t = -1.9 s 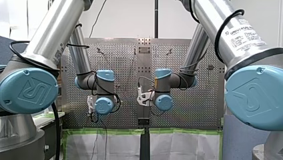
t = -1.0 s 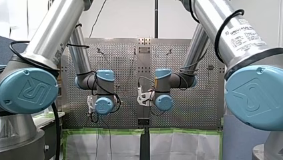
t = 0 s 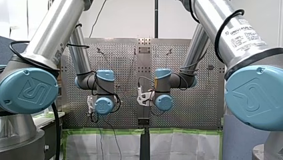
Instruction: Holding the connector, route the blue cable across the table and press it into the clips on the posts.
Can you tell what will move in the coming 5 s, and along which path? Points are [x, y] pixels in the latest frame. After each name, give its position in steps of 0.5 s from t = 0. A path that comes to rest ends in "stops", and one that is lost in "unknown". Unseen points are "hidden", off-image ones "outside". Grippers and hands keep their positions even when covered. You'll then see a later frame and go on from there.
blue cable with connector: [111, 126] [107, 126] [110, 126] [108, 126] [108, 126] [109, 126] [109, 126] [109, 126] [108, 126] [106, 130] [104, 131]
robot's left gripper: [115, 97] [115, 97] [115, 97] [115, 97] [115, 97] [115, 97] [115, 97] [115, 97] [115, 96] [112, 103] [111, 103]
robot's right gripper: [151, 95] [151, 95] [151, 95] [151, 95] [151, 95] [151, 95] [151, 95] [151, 95] [151, 95] [147, 104] [148, 114]

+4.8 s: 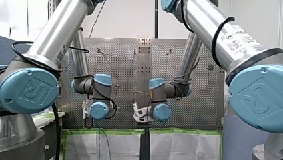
blue cable with connector: [104, 133] [102, 128] [100, 123] [99, 115] [92, 110] [90, 107] [89, 106] [89, 104] [87, 103] stops
robot's left gripper: [111, 103] [108, 102] [102, 92] [101, 75] [94, 64] [91, 58] [91, 53] [92, 51] [91, 50] stops
robot's right gripper: [148, 113] [147, 108] [138, 88] [134, 66] [129, 62] [125, 59] [123, 60] [122, 52] stops

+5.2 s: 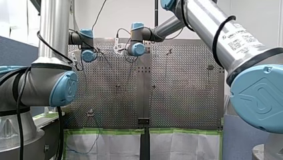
blue cable with connector: [84, 102] [83, 101] [85, 101] [87, 101] [90, 101] [92, 102] [93, 102] [93, 102] [92, 102] [90, 102] [85, 101]
robot's left gripper: [89, 49] [89, 54] [88, 56] [86, 53] [89, 55] [94, 50] [101, 51] [104, 52] [106, 51] [106, 52] [105, 57]
robot's right gripper: [123, 52] [124, 50] [125, 51] [126, 52] [125, 53] [126, 53] [126, 53] [126, 53] [127, 53] [127, 53] [127, 56]

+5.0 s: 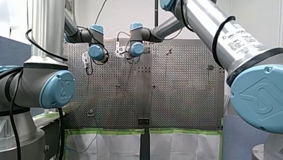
blue cable with connector: [85, 101] [85, 103] [85, 106] [85, 108] [85, 107] [84, 106] [84, 105] [83, 102] stops
robot's left gripper: [105, 57] [106, 64] [106, 72] [106, 81] [107, 85] [109, 88] [108, 88] [107, 84] [107, 83] [107, 89] [106, 92]
robot's right gripper: [127, 56] [128, 64] [129, 73] [130, 81] [132, 86] [134, 85] [136, 85] [140, 84] [142, 83] [144, 81] [146, 81]

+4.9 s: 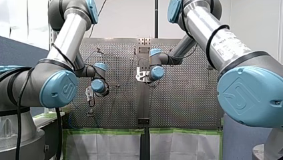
blue cable with connector: [84, 100] [84, 99] [84, 98] [85, 97] [87, 95] [88, 94] [89, 93] stops
robot's left gripper: [107, 91] [104, 92] [105, 89] [109, 86] [118, 83] [123, 83] [125, 84] [126, 84] [125, 83] [127, 83] [129, 80]

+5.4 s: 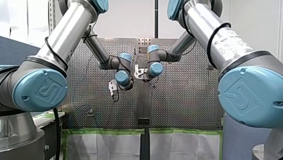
blue cable with connector: [91, 93] [91, 92] [92, 89] [94, 85] [96, 81] [97, 82] [97, 82] [99, 81] [100, 81] [101, 80] [103, 78]
robot's left gripper: [130, 85] [130, 83] [127, 70] [125, 57] [125, 48] [126, 51] [128, 53] [125, 55] [125, 58] [127, 53] [132, 46]
robot's right gripper: [144, 79] [145, 76] [146, 64] [147, 51] [147, 46] [148, 49] [150, 50] [155, 52] [156, 52] [158, 49] [159, 46]

